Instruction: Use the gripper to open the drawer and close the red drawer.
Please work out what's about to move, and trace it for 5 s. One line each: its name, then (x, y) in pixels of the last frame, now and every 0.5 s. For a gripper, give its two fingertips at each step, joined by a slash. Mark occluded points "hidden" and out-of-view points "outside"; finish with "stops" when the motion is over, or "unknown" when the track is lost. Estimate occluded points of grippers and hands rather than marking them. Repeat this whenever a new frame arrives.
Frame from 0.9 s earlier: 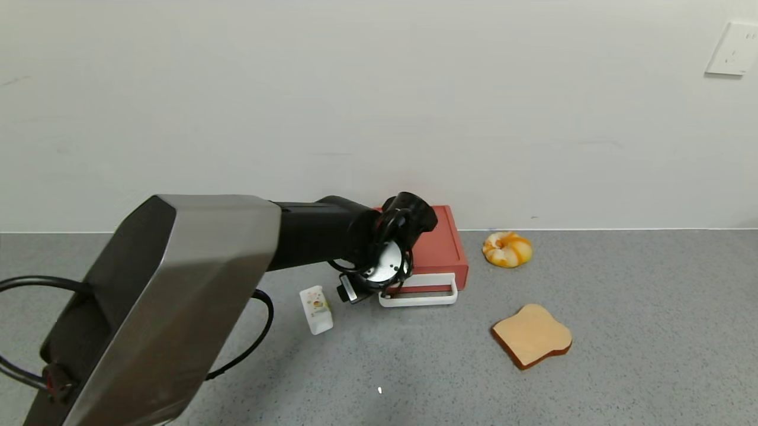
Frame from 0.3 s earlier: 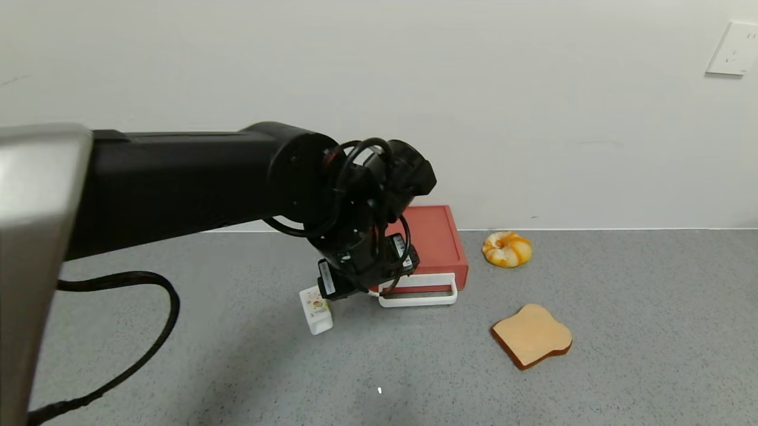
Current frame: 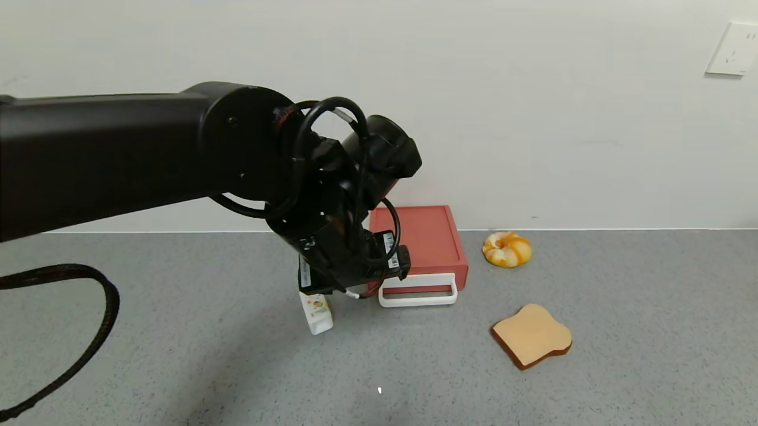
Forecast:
robot's left gripper: (332, 292)/(401, 279) (311, 292)/(385, 298) (314, 288)/(380, 321) (262, 285)/(323, 341) (107, 299)/(168, 370) outside/(25, 390) outside outside outside outside outside

